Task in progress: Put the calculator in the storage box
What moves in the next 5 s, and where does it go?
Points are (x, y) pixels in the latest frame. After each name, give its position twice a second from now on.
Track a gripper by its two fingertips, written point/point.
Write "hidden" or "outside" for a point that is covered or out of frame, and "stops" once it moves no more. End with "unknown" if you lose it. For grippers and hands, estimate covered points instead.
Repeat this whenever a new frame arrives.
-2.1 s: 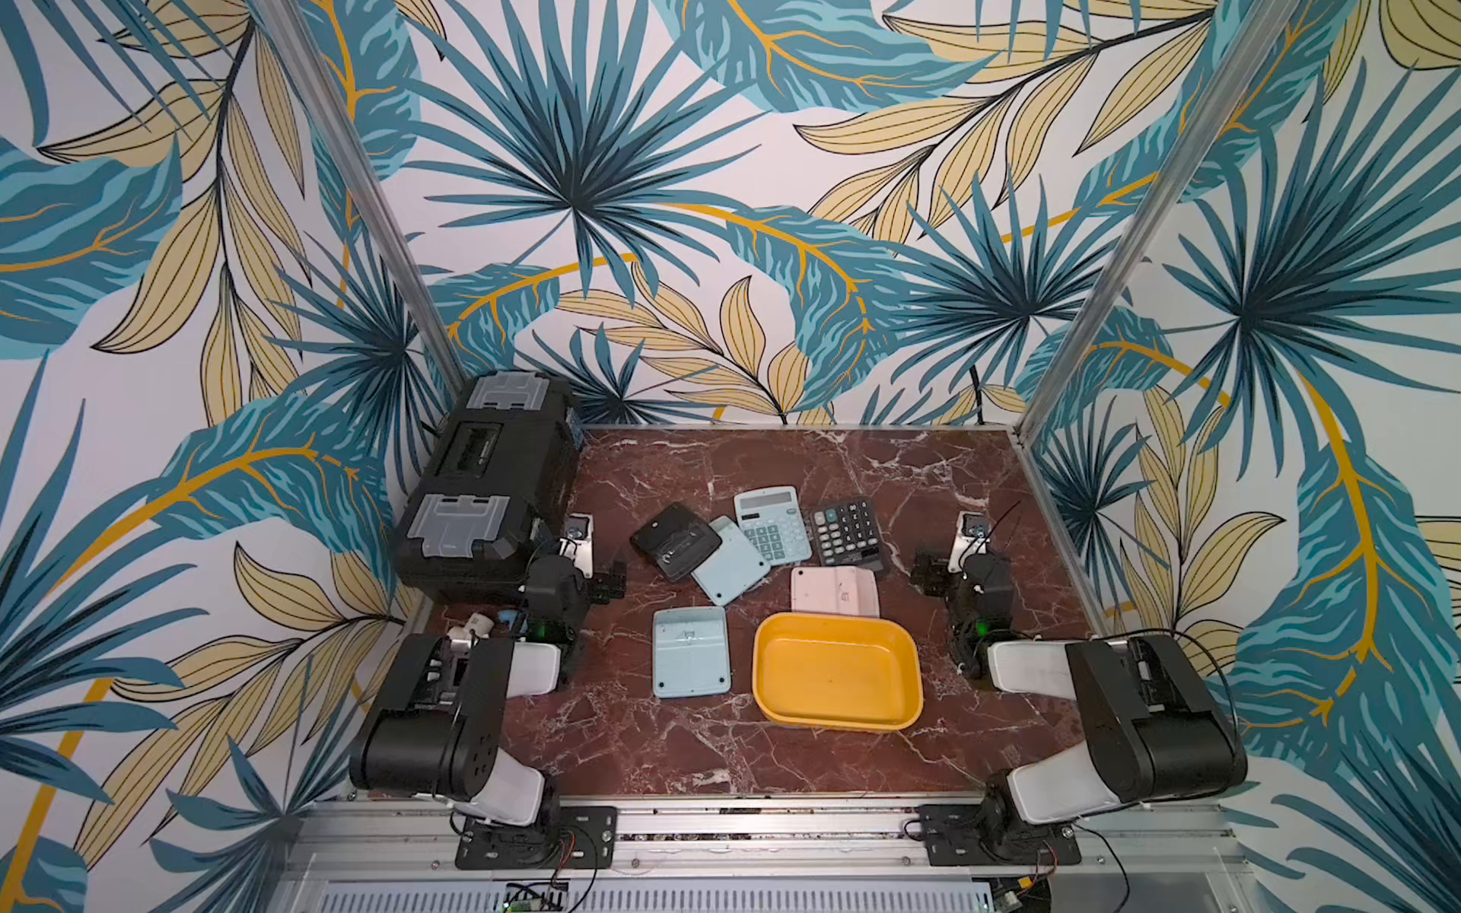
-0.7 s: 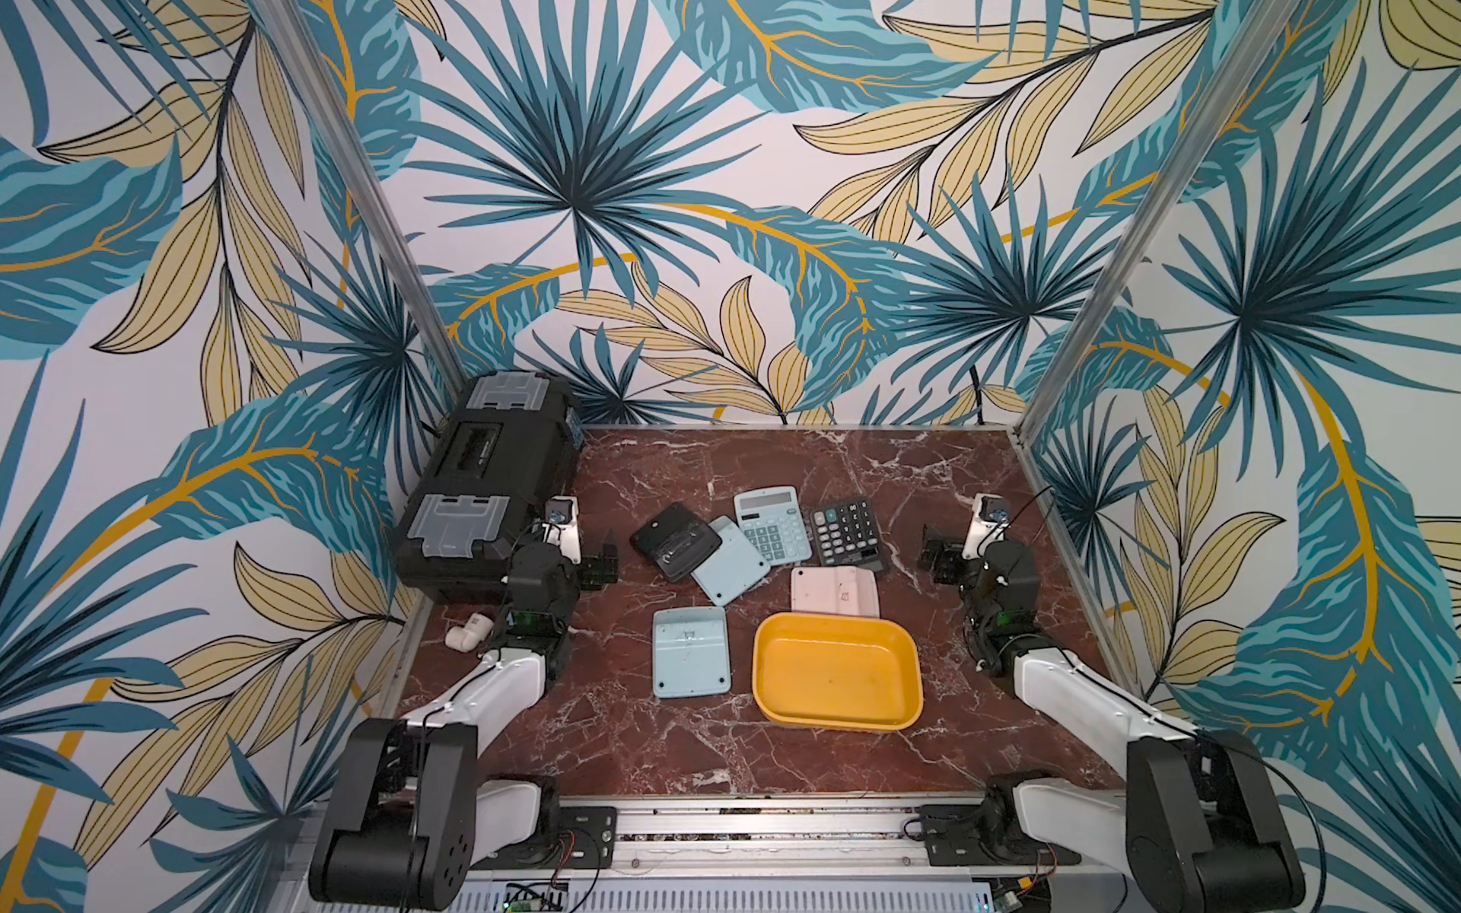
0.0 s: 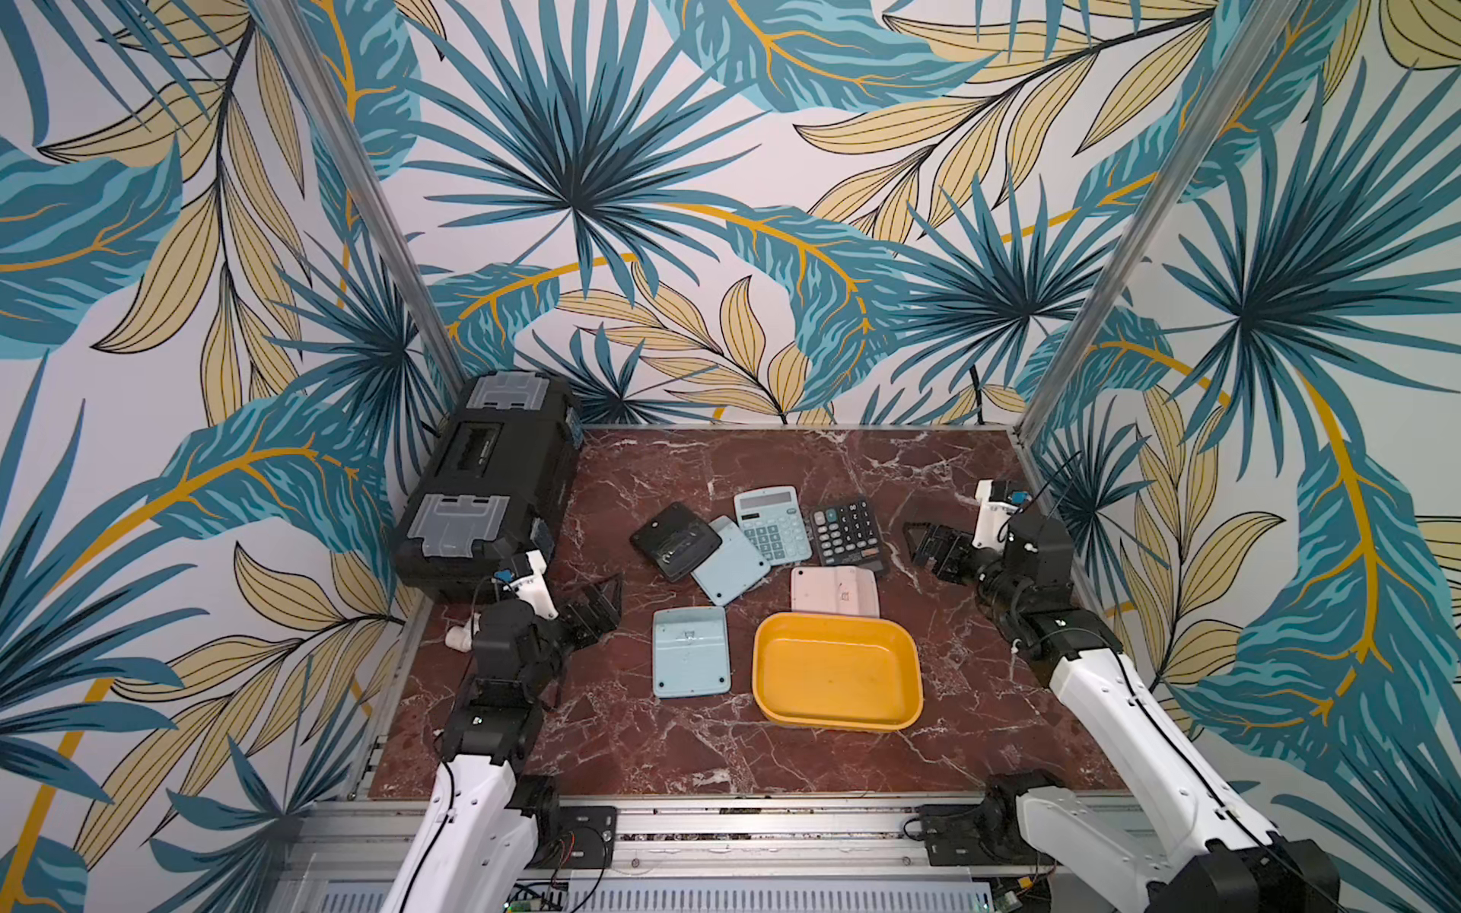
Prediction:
light blue calculator: (692, 651) (692, 651) (692, 651) (694, 651) (697, 651) (699, 652) (696, 654) (689, 655) (680, 644) (678, 611) (676, 619)
left gripper: (616, 577)/(619, 612) (628, 607)/(621, 639) (652, 623)/(641, 649) (677, 625)/(663, 644) (690, 626)/(677, 640) (689, 627)/(678, 638) (684, 626)/(676, 637) (678, 627)/(672, 636) (669, 616)/(662, 625) (658, 580)/(649, 589) (648, 591)/(641, 602)
right gripper: (904, 527)/(913, 561) (824, 564)/(849, 591) (747, 587)/(772, 610) (717, 597)/(739, 615) (709, 589)/(726, 608) (693, 590)/(707, 607) (681, 594)/(696, 610) (675, 592)/(691, 609) (687, 582)/(705, 604) (711, 616)/(735, 647) (695, 651)/(710, 686)

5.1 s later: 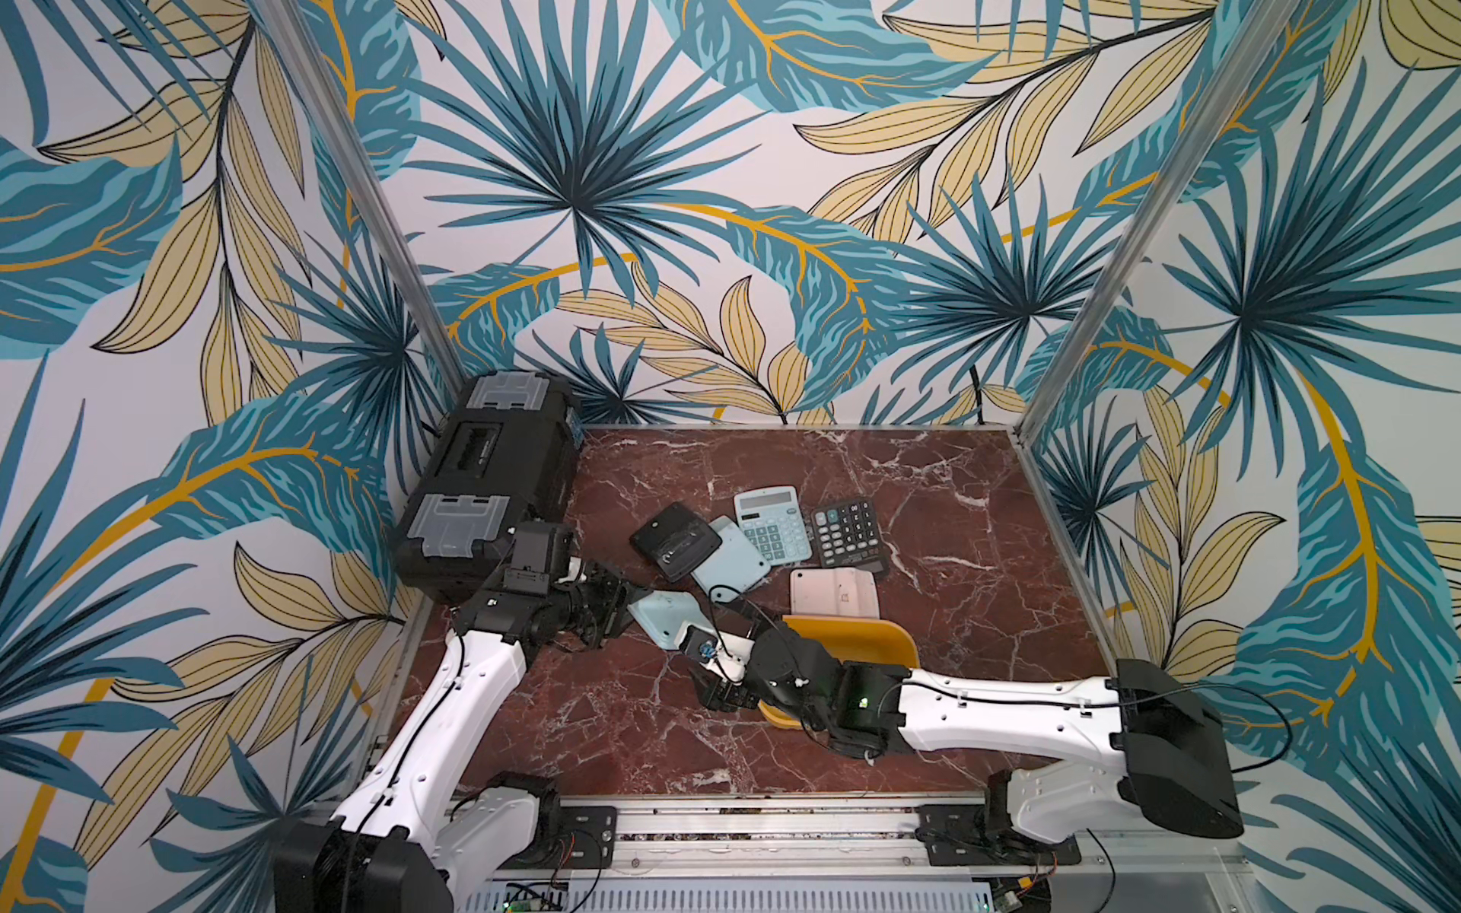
light blue calculator: (676, 621) (674, 623) (680, 612) (703, 595) (781, 571) (815, 623) (810, 658) (780, 669) (747, 675) (733, 681) (741, 685)
yellow storage box: (838, 673) (838, 673) (838, 673) (838, 673) (838, 673) (838, 673) (838, 673) (809, 673) (777, 674) (760, 676) (760, 676)
left gripper: (646, 593)/(639, 605) (646, 595)/(637, 607) (638, 582)/(628, 621) (627, 564)/(621, 625) (610, 543)/(630, 575) (636, 561)/(663, 586) (647, 573)/(674, 594) (669, 589)/(677, 612) (689, 608)/(677, 633) (689, 628)/(673, 653) (689, 628)/(673, 653)
right gripper: (692, 657)/(705, 694) (686, 636)/(694, 662) (697, 624)/(703, 643) (726, 614)/(731, 627) (806, 600)/(813, 614) (830, 624)/(838, 638) (822, 648)/(831, 658) (792, 659)/(801, 668) (761, 665)/(770, 674) stops

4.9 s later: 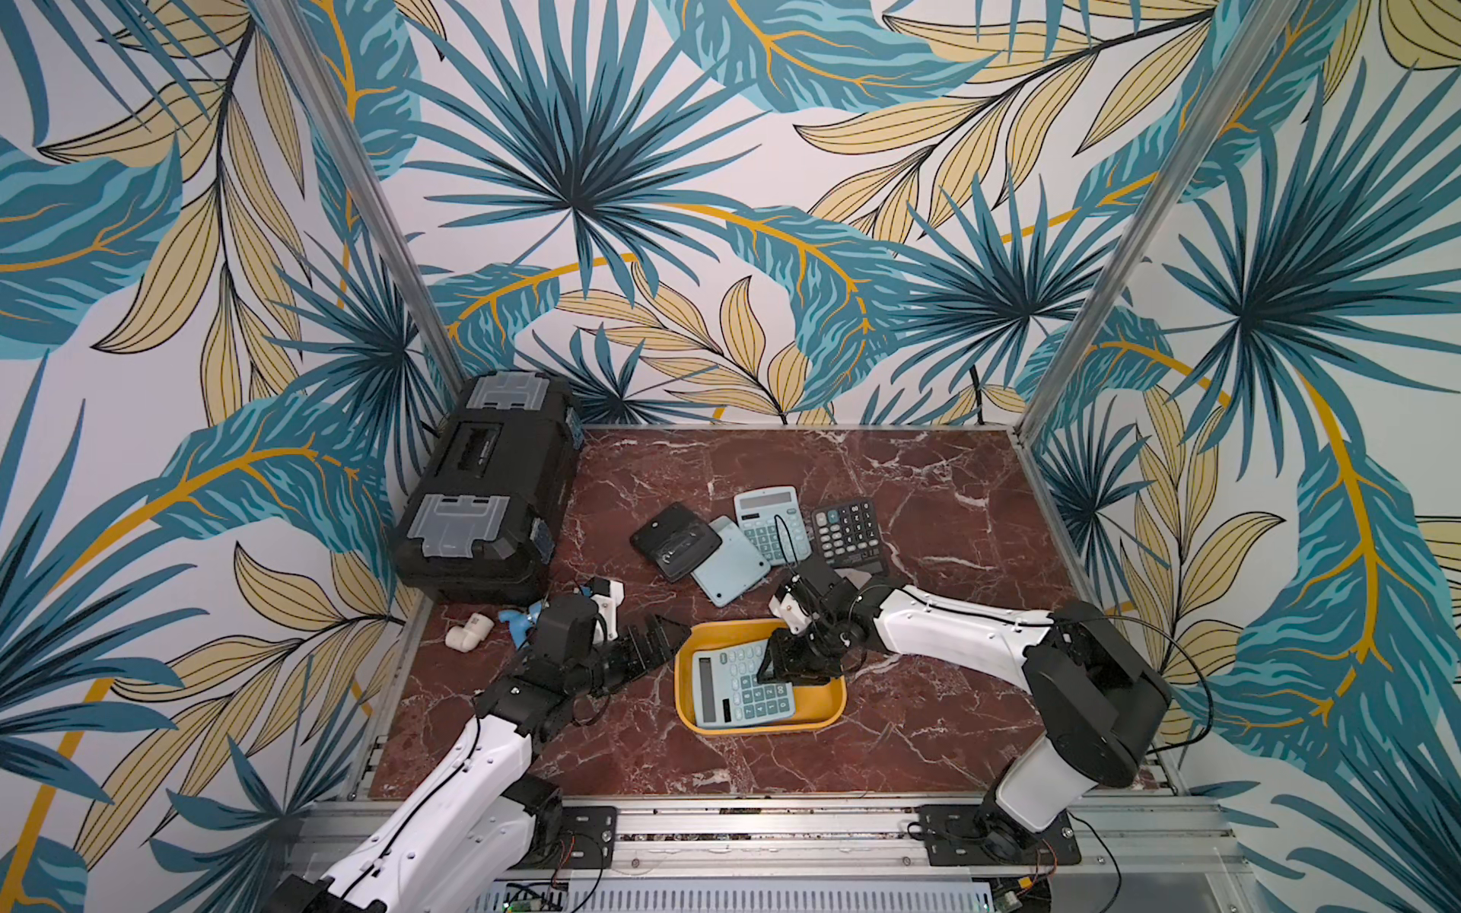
left gripper: (689, 628)/(673, 653) (689, 628)/(673, 653) (689, 628)/(673, 653) (687, 630)/(671, 654) (669, 627)/(654, 658) (658, 611)/(646, 644) (665, 585)/(653, 611) (660, 564)/(653, 587) (657, 545)/(654, 564) (661, 535)/(655, 554) (662, 529)/(658, 546)
right gripper: (758, 671)/(765, 682) (751, 674)/(762, 685) (746, 677)/(757, 689) (733, 681)/(746, 693) (738, 664)/(763, 682) (788, 642)/(819, 670) (846, 627)/(869, 659) (861, 630)/(879, 662) stops

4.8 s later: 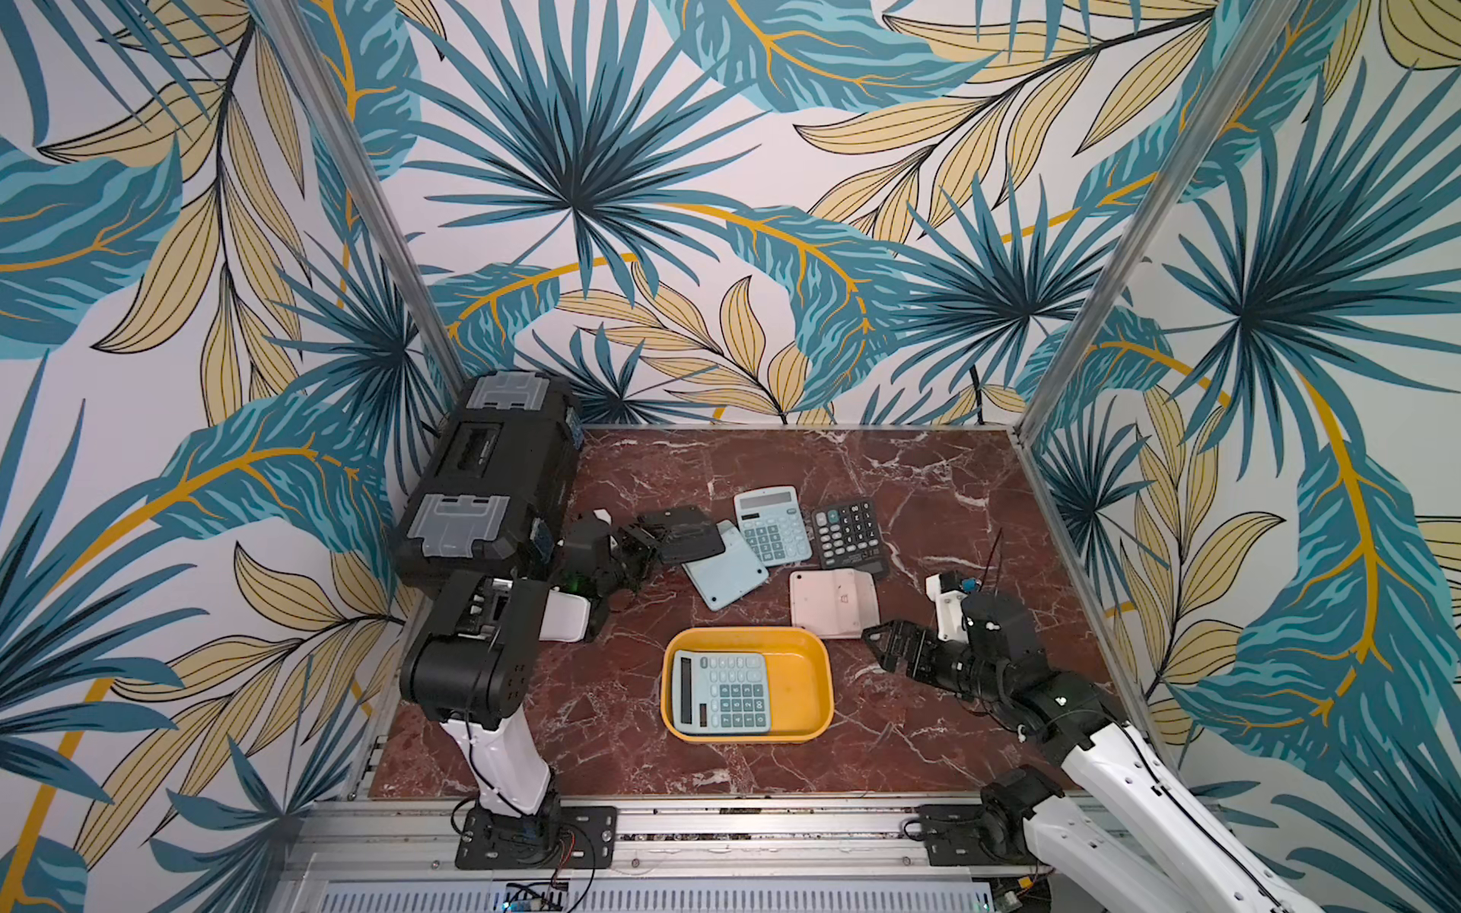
black calculator: (683, 536) (673, 543) (656, 554) (648, 559) (648, 559) (648, 559) (651, 559) (655, 561) (666, 566) (683, 558) (699, 562)
left gripper: (662, 534)/(655, 550) (662, 521)/(662, 539) (651, 524)/(655, 544) (634, 538)/(636, 559) (632, 534)/(634, 556) (634, 534)/(636, 555) (637, 534)/(639, 555) (637, 531)/(641, 555) (634, 525)/(640, 551) (625, 505)/(643, 532) (634, 499)/(648, 545)
right gripper: (863, 632)/(881, 664) (861, 634)/(880, 666) (858, 635)/(878, 666) (853, 635)/(875, 666) (788, 565)/(818, 588) (713, 522)/(740, 539) (674, 522)/(694, 535) (656, 539)/(672, 552) (667, 548)/(678, 560) (689, 544)/(698, 556) (701, 560)/(709, 572)

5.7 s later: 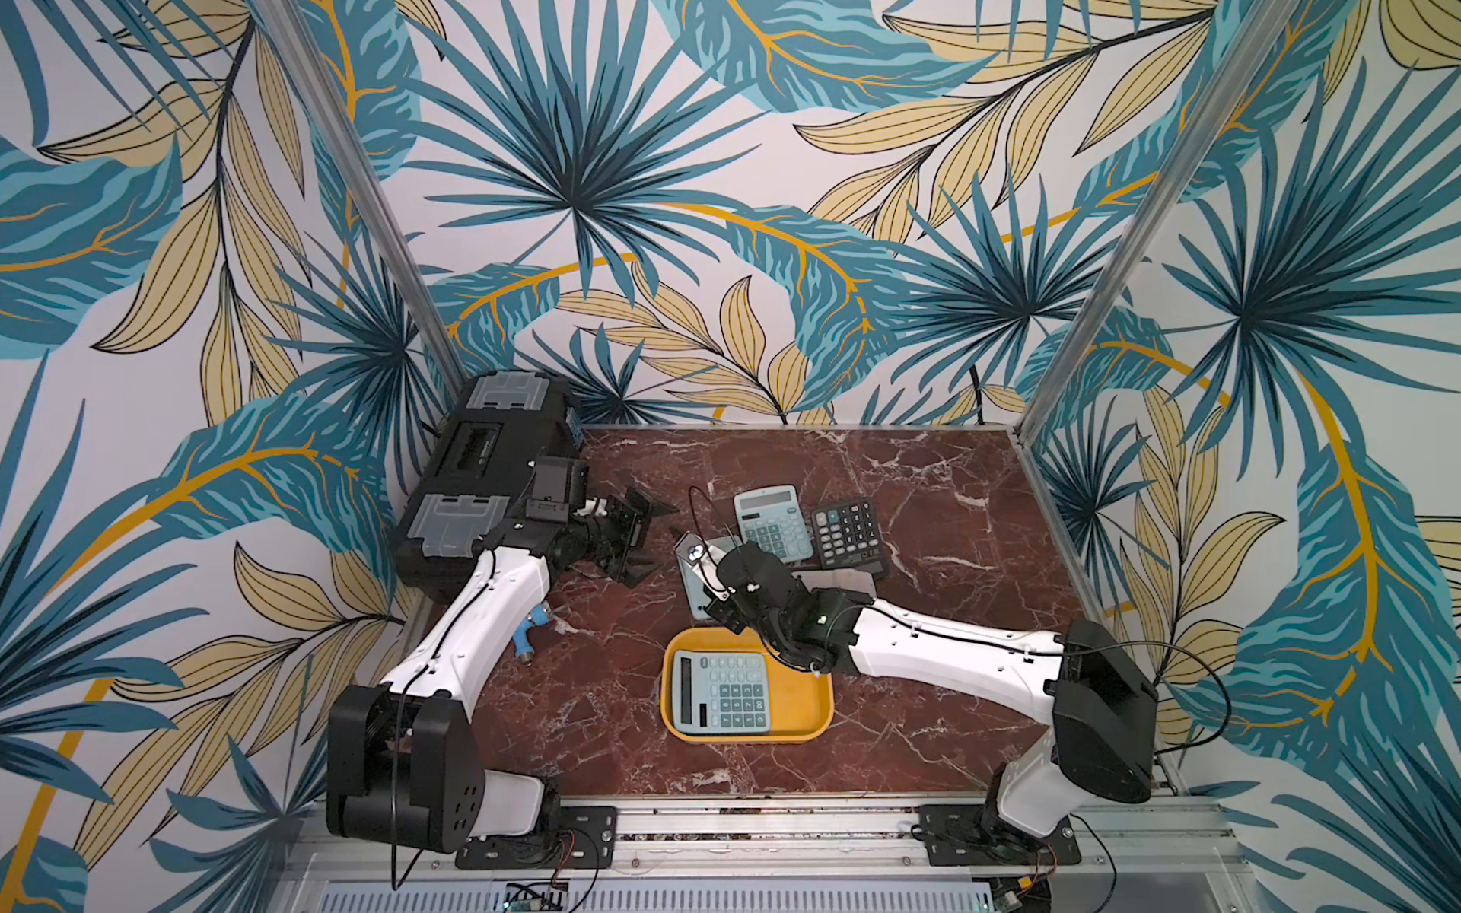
black calculator: (721, 568) (705, 557) (705, 557) (707, 547) (713, 539) (718, 550) (726, 564) (728, 564) (740, 568) (760, 609) (779, 655)
left gripper: (646, 491)/(655, 564) (683, 516)/(678, 564) (680, 534)/(676, 552) (682, 531)/(677, 543) (678, 520)/(674, 534) (680, 532)/(677, 546) (687, 543)/(683, 557) (687, 543)/(683, 557) (692, 530)/(685, 561) (694, 539)/(676, 575) (694, 543)/(676, 575)
right gripper: (717, 582)/(724, 596) (710, 571)/(717, 584) (710, 571)/(717, 587) (725, 573)/(719, 618) (751, 588)/(769, 626) (771, 569)/(793, 596) (767, 550)/(788, 573) (765, 557)/(776, 566) (776, 561)/(788, 571) (799, 603)/(810, 612) (815, 640)/(825, 650)

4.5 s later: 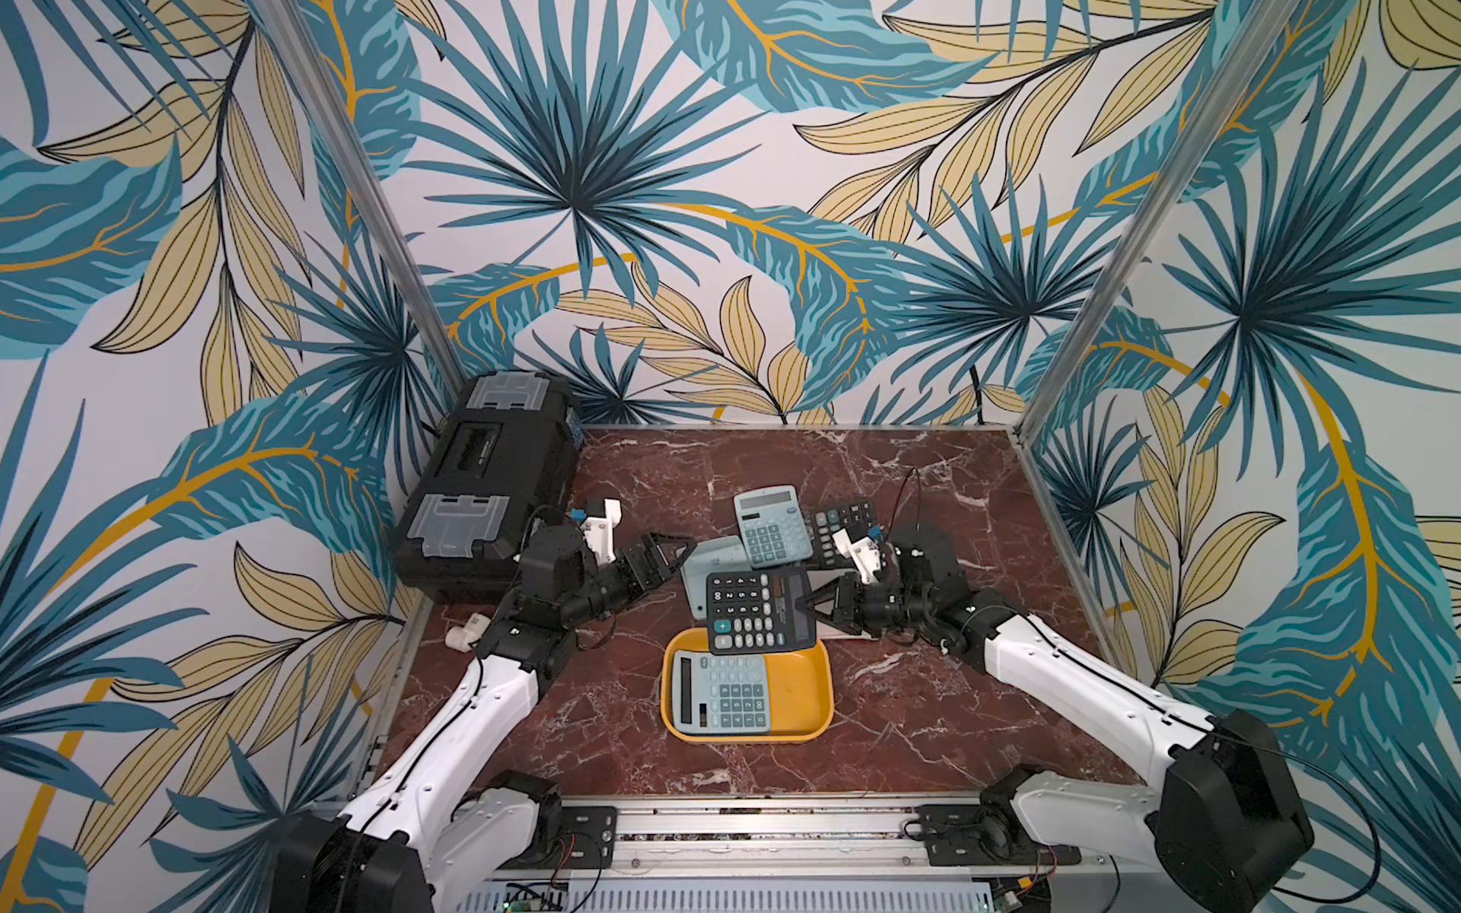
black calculator: (760, 609) (779, 655) (780, 673) (778, 679) (778, 682) (767, 689) stops
left gripper: (694, 539)/(676, 575) (694, 543)/(676, 575) (694, 543)/(676, 575) (694, 543)/(676, 575) (694, 543)/(676, 575) (694, 543)/(676, 575) (692, 564)/(676, 591) (689, 584)/(676, 609) (710, 539)/(692, 559) (725, 506)/(720, 524) (737, 479)/(742, 495)
right gripper: (799, 603)/(810, 612) (815, 640)/(825, 650) (816, 654)/(825, 665) (815, 657)/(824, 670) (815, 657)/(824, 673) (813, 657)/(826, 678) (810, 641)/(826, 673) (831, 630)/(847, 664) (845, 619)/(861, 646) (845, 616)/(866, 641) (845, 614)/(870, 637)

